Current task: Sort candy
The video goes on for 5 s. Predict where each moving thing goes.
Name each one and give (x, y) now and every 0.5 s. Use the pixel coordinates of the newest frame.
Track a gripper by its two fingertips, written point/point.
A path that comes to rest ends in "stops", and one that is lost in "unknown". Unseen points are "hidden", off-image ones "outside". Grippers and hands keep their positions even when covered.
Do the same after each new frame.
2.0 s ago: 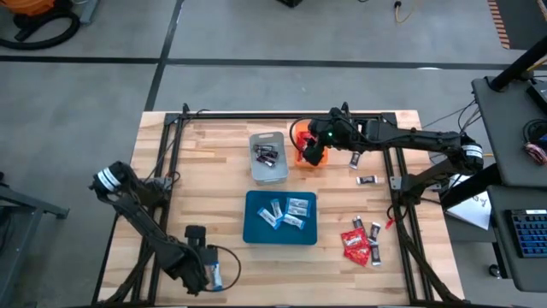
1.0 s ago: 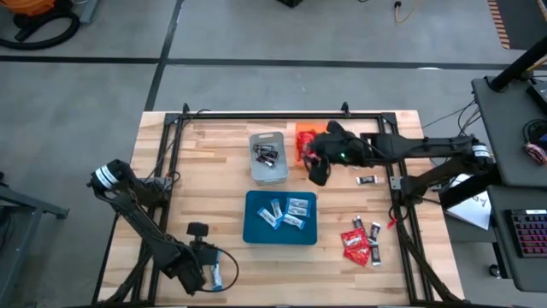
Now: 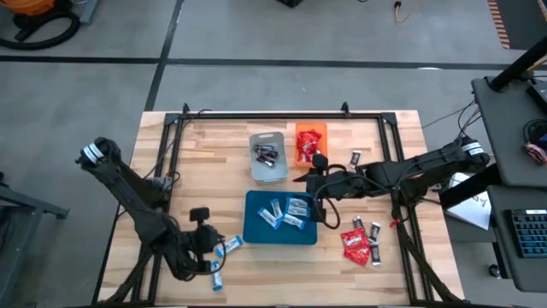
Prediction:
robot's left gripper: (224, 237)/(224, 238) (228, 240)/(230, 253) (228, 240)/(230, 252) (228, 245)/(228, 248) (227, 247)/(227, 249) (227, 243)/(228, 248) (227, 242)/(229, 252) (229, 246)/(229, 247) (228, 247)/(228, 248) (227, 250)/(227, 250) (225, 245)/(225, 245)

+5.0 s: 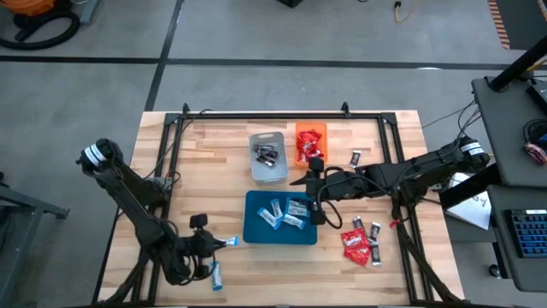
blue and white candy bar: (224, 242) (239, 228) (264, 223) (273, 220) (277, 218) (278, 221) stops
robot's left gripper: (225, 245)/(225, 245) (240, 231)/(240, 231) (265, 224)/(265, 224) (267, 223)/(267, 223) (260, 210)/(260, 216) (253, 201)/(255, 207) (254, 200)/(254, 206) (252, 181)/(253, 186) (244, 164)/(246, 170) (243, 159)/(245, 165) (245, 157)/(246, 163)
robot's right gripper: (291, 198)/(291, 185) (288, 214)/(285, 201) (276, 228)/(272, 215) (267, 225)/(266, 223) (276, 211)/(276, 209) (285, 210)/(283, 199) (317, 200)/(318, 189) (350, 180)/(355, 171) (365, 184)/(369, 174) (365, 184)/(369, 175) (362, 185)/(364, 182)

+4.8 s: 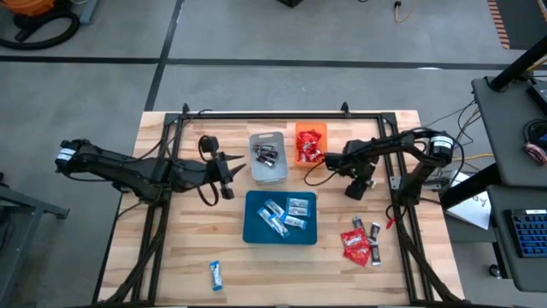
brown and silver chocolate bar: (366, 182) (360, 181) hidden (277, 146) (265, 152) (260, 157) (261, 163) (264, 167) stops
robot's left gripper: (244, 156)/(245, 162) (246, 160)/(247, 166) (238, 165)/(240, 171) (232, 181)/(234, 185) (229, 198)/(230, 202) (220, 222)/(223, 224) (218, 254)/(222, 255) (211, 263)/(216, 264) (207, 265)/(219, 268) (205, 266)/(218, 270) (208, 269)/(221, 273)
robot's right gripper: (363, 188)/(367, 180) (360, 182)/(360, 182) (326, 174)/(326, 174) (276, 146)/(276, 146) (266, 147)/(266, 145) (263, 148)/(265, 140) (264, 150)/(267, 139) (264, 153)/(267, 142) (270, 158)/(272, 146) stops

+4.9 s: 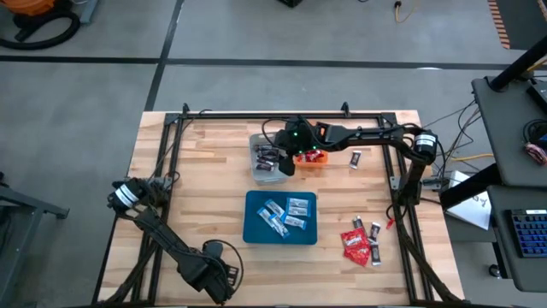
blue and white candy bar: hidden hidden hidden (232, 230) (242, 191) (262, 185) (272, 181) (273, 180) (274, 176) (283, 176) (291, 189)
robot's left gripper: (207, 269)/(220, 272) (215, 271)/(219, 273) (214, 268)/(214, 268) (234, 228)/(234, 228) (244, 188)/(244, 188) (264, 182)/(264, 182) (275, 182)/(275, 182) (275, 179)/(275, 181) (269, 169)/(272, 178) (256, 164)/(259, 173) (250, 158)/(254, 166)
robot's right gripper: (271, 159)/(273, 147) (272, 159)/(274, 148) (272, 160)/(274, 148) (281, 162)/(281, 149) (287, 173)/(286, 158) (275, 188)/(273, 173) (266, 188)/(264, 173) (266, 183)/(266, 181) (269, 182)/(268, 180) (286, 179)/(286, 177) (299, 194)/(299, 192)

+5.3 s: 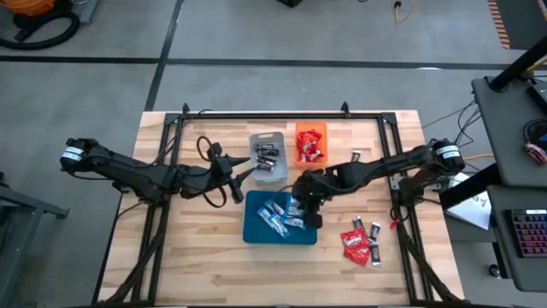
blue and white candy bar: (293, 205) (290, 214) (296, 231) (298, 237) stops
robot's right gripper: (298, 207)/(298, 205) (296, 220)/(296, 217) (294, 220)/(294, 211) (305, 218)/(306, 208) (339, 220)/(344, 212) (354, 245)/(356, 235) (351, 241)/(354, 234) (349, 233)/(349, 233) (347, 231)/(347, 231) (345, 232)/(345, 232) (331, 220)/(331, 220)

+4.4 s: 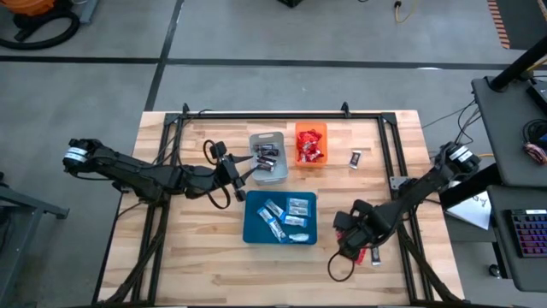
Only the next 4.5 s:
red candy packet: (350, 238) (350, 238) (350, 238) hidden hidden hidden hidden (346, 228) (352, 231) (352, 235)
robot's right gripper: (346, 232)/(346, 232) (333, 221)/(333, 221) (338, 230)/(338, 229) (347, 244)/(348, 232) (353, 242)/(353, 229) (352, 233)/(352, 227) (350, 227)/(350, 227) (346, 220)/(346, 220) (344, 223)/(349, 221) (340, 229)/(352, 223)

